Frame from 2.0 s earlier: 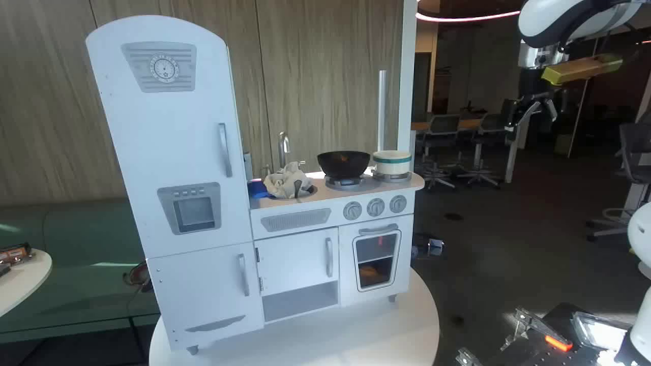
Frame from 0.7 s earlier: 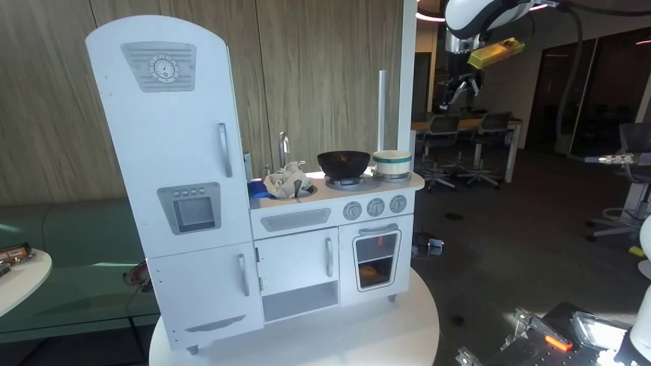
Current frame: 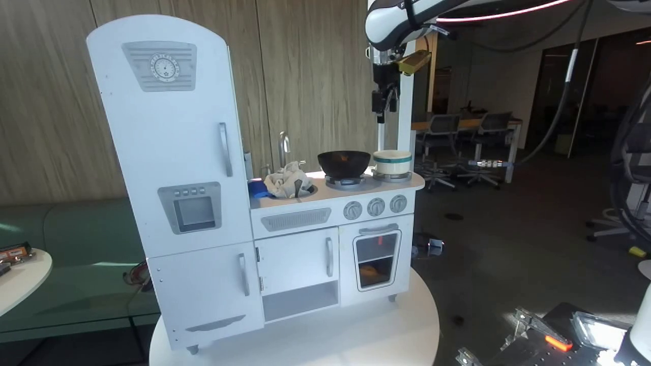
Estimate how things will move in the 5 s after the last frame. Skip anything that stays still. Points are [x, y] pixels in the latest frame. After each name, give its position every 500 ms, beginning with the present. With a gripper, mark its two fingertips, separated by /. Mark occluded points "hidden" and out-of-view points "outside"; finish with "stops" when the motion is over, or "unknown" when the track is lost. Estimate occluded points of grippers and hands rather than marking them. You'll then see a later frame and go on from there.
black bowl: [344, 165] [344, 165] [344, 165] [344, 165] [345, 164] [352, 163] [348, 162] [345, 147] [341, 132] [360, 119] [382, 107]
orange-brown toy food: [344, 160] [344, 160] [344, 160] [344, 160] [344, 160] hidden [344, 161] [340, 147] [335, 133] [353, 123] [374, 114]
gripper: [393, 112]/[382, 123] [372, 129]/[365, 139] [363, 140]/[355, 147] [360, 150]/[354, 157] [358, 155]/[355, 159] [360, 159]/[360, 160] [356, 154]/[356, 154] [354, 149]/[353, 149] [354, 128]/[354, 128] [372, 101]/[372, 101] [409, 87]/[408, 88]

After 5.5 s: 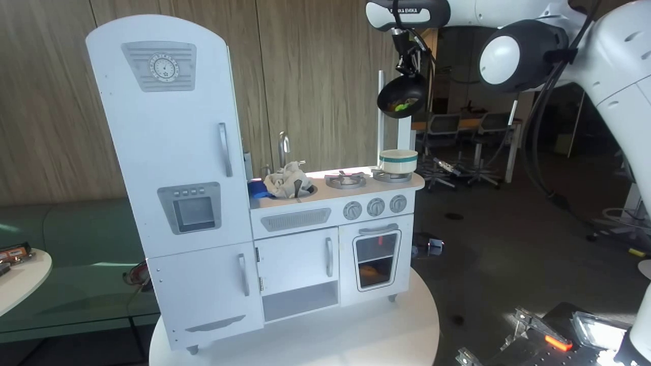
black bowl: [403, 96] [404, 112] [411, 116] [415, 118] [419, 119] [414, 117] [408, 115] [403, 113] [399, 111] stops
green toy vegetable: [401, 107] [403, 127] [410, 132] [416, 134] [423, 137] [418, 135] [411, 132] [407, 131] [402, 129] [399, 129] [399, 141]
orange-brown toy food: [394, 106] [395, 124] [402, 129] [407, 131] [411, 133] [406, 131] [400, 128] [396, 127] [391, 125] [388, 123] [391, 130]
gripper: [418, 81]/[417, 82] [416, 94]/[416, 95] [423, 96]/[422, 97] [429, 93]/[429, 94] [430, 95]/[430, 96] [424, 89]/[423, 90] [415, 85]/[415, 86] [409, 85]/[409, 87] [403, 83]/[403, 84] stops

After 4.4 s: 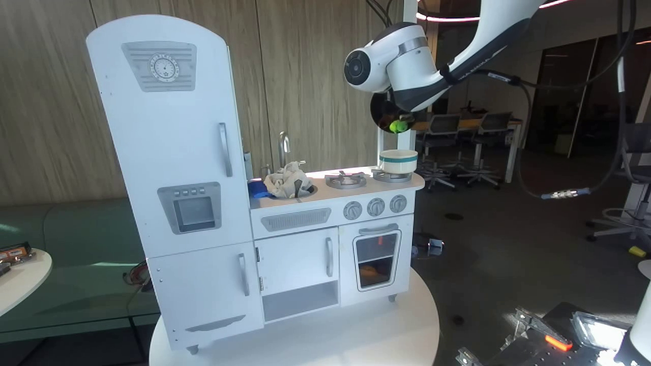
black bowl: [396, 109] [397, 112] [394, 112] [391, 113] [374, 114] [358, 125] [350, 138] [346, 148] [343, 156] stops
green toy vegetable: [399, 126] [399, 140] hidden hidden hidden hidden hidden hidden hidden hidden hidden
orange-brown toy food: [388, 122] [390, 128] [394, 141] [397, 156] stops
gripper: [400, 80]/[400, 81] [401, 84]/[401, 85] [404, 77]/[403, 78] [398, 84]/[398, 85] [384, 85]/[384, 86] [368, 105]/[368, 106] [361, 125]/[360, 125] [357, 134]/[357, 134] [353, 143]/[353, 144] stops

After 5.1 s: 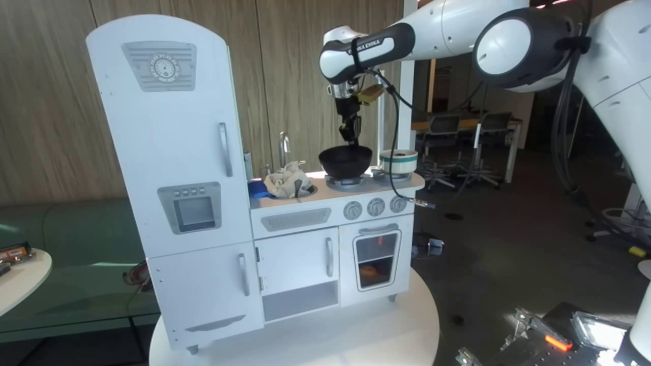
gripper: [357, 148]/[355, 150] [357, 145]/[350, 152] [348, 125]/[339, 134] [340, 128]/[337, 136] [343, 143]/[346, 150] [328, 153]/[333, 161] [287, 176]/[296, 185] [282, 186]/[294, 196] [286, 183]/[296, 194] [292, 181]/[303, 193] [297, 186]/[304, 194]

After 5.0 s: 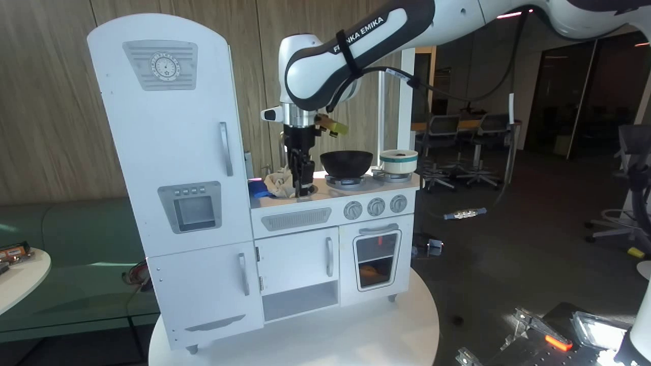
metal spoon: [297, 192] [297, 191] [296, 180] [303, 149] [311, 112] [342, 108] [370, 109] [387, 104] [379, 85] [374, 102] [380, 112]
gripper: [297, 186]/[304, 194] [298, 183]/[299, 185] [295, 170]/[296, 172] [302, 133]/[303, 135] [313, 93]/[313, 95] [344, 88]/[344, 89] [375, 90]/[374, 91] [393, 88]/[391, 89] [384, 71]/[382, 72] [377, 87]/[375, 88] [385, 99]/[383, 100]

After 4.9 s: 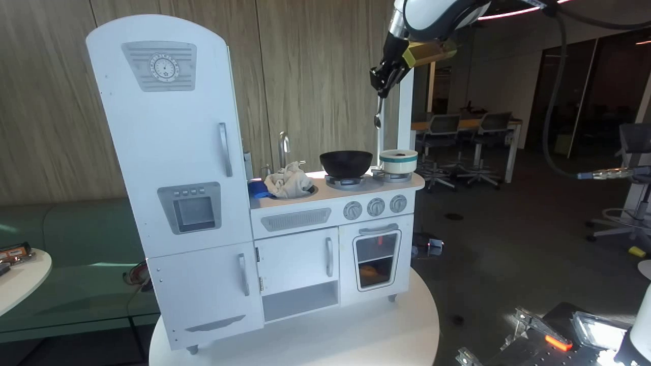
metal spoon: [378, 109] [386, 120] [389, 130] [393, 137] [398, 140] [400, 142] [403, 144] [405, 145] [400, 141] [395, 142] [394, 150]
gripper: [383, 96]/[380, 97] [390, 107]/[388, 108] [393, 117]/[391, 118] [397, 127]/[395, 127] [403, 129]/[400, 129] [407, 123]/[404, 124] [407, 134]/[405, 134] [410, 135]/[407, 135] [408, 123]/[405, 123] [398, 132]/[396, 132] [397, 141]/[394, 141]

